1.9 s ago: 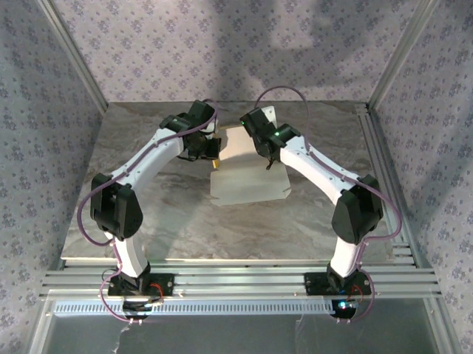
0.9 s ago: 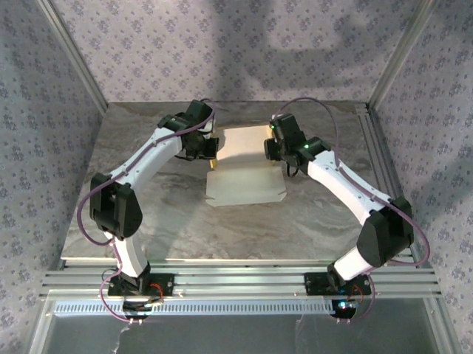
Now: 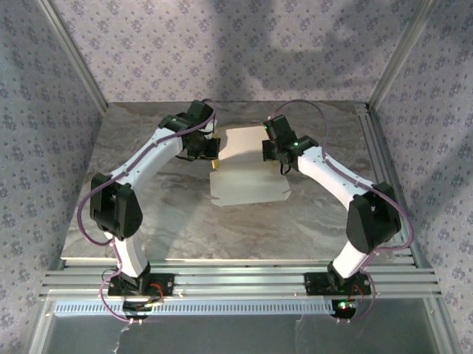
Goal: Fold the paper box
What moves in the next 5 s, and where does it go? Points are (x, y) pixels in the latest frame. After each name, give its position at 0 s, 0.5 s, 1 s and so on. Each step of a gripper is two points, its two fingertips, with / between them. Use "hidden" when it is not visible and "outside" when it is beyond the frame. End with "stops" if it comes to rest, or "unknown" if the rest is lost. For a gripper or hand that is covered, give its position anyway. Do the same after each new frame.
yellow paper box: (248, 165) (245, 165) (245, 165) (246, 165) (242, 173) (236, 184) (234, 185) (239, 181) (239, 180) (240, 178) (242, 175)
robot's left gripper: (213, 156)/(213, 156) (213, 156)/(213, 156) (212, 156)/(212, 156) (213, 156)/(213, 156) (212, 160)/(212, 160) (209, 175)/(210, 175) (207, 173)/(217, 177) (212, 135)/(226, 141) (209, 174)/(218, 176) (218, 217)/(222, 217) (216, 176)/(219, 175)
robot's right gripper: (274, 147)/(274, 147) (268, 147)/(279, 145) (267, 137)/(281, 136) (273, 139)/(273, 139) (278, 135)/(293, 134) (273, 148)/(285, 148) (263, 158)/(276, 156) (263, 161)/(275, 159) (266, 157)/(276, 156) (275, 159)/(281, 159) (272, 179)/(277, 179)

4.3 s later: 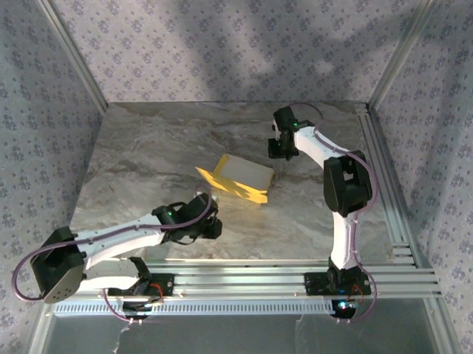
yellow paper box: (239, 179) (242, 176) (236, 168) (236, 164) (236, 164) (239, 161) (242, 163) (245, 179) (244, 180) (244, 180) (241, 177)
robot's left gripper: (214, 227)/(219, 228) (218, 192)/(222, 191) (215, 154)/(218, 152) (186, 146)/(194, 142) (192, 170)/(204, 171) (204, 172)/(210, 173) (209, 170)/(209, 170) (210, 174)/(210, 174) (210, 172)/(210, 172) (210, 172)/(210, 172) (209, 168)/(209, 168)
robot's right gripper: (273, 155)/(280, 155) (274, 169)/(280, 169) (250, 195)/(256, 195) (273, 163)/(282, 164) (265, 132)/(276, 130) (268, 137)/(277, 136) (270, 147)/(279, 145) (276, 154)/(285, 148) (273, 160)/(280, 155) (268, 163)/(274, 159) (266, 162)/(267, 161)

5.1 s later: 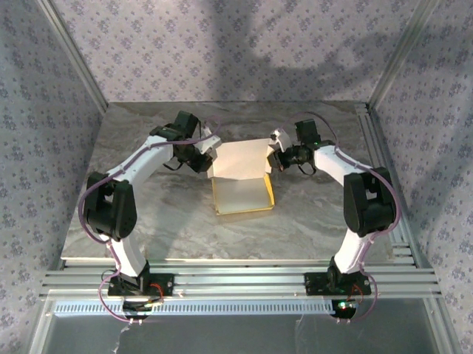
yellow paper box: (241, 176) (236, 173) (235, 173) (235, 178) (234, 185) (233, 191) (232, 195) (232, 199) (231, 200) (232, 199) (234, 197)
robot's left gripper: (209, 166)/(209, 167) (210, 159)/(210, 159) (209, 159)/(209, 159) (209, 164)/(209, 164) (208, 171)/(208, 171) (206, 177)/(206, 177) (204, 182)/(204, 182) (204, 184)/(204, 184) stops
robot's right gripper: (267, 160)/(267, 160) (264, 162)/(264, 162) (262, 162)/(262, 162) (261, 163)/(261, 163) (260, 170)/(260, 170) (258, 174)/(258, 174) (256, 178)/(258, 177) (253, 184)/(260, 182) (250, 187)/(261, 185) (257, 190)/(268, 191) (267, 177)/(274, 184)

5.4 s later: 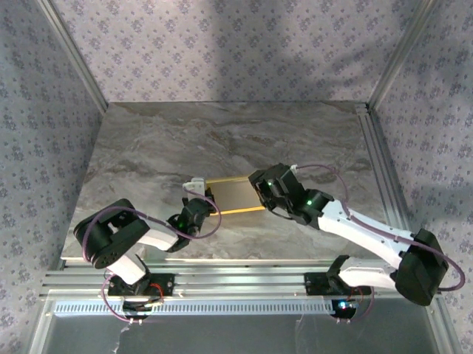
robot's right gripper: (251, 179)/(256, 188) (259, 165)/(263, 175) (275, 160)/(284, 174) (257, 165)/(266, 178) (255, 166)/(262, 178) (256, 170)/(260, 178) (258, 175)/(259, 177) (259, 175)/(260, 177) (283, 164)/(288, 175) (270, 157)/(276, 162) (266, 166)/(272, 171)

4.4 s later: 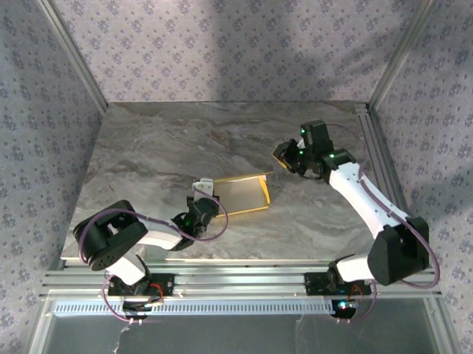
robot's right gripper: (274, 155)/(279, 160) (266, 164)/(272, 169) (260, 169)/(267, 174) (270, 172)/(277, 178) (273, 167)/(281, 173) (265, 157)/(275, 164) (263, 170)/(273, 176) (260, 171)/(269, 177) (261, 173)/(266, 177) (262, 173)/(263, 174) (269, 166)/(278, 175)

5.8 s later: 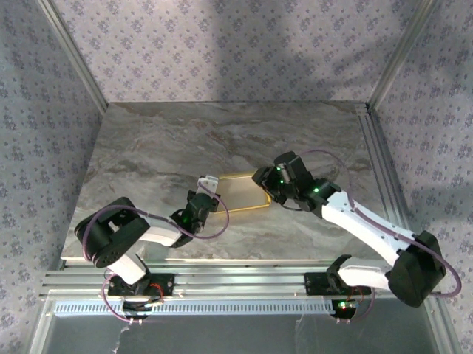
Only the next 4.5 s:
robot's left gripper: (209, 183)/(209, 183) (210, 182)/(210, 182) (210, 183)/(211, 183) (208, 186)/(217, 189) (206, 197)/(215, 199) (212, 200)/(220, 198) (213, 195)/(219, 191) (220, 195)/(226, 190) stops
robot's right gripper: (255, 178)/(264, 186) (247, 172)/(252, 180) (250, 175)/(250, 175) (253, 179)/(253, 179) (256, 183)/(256, 183) stops

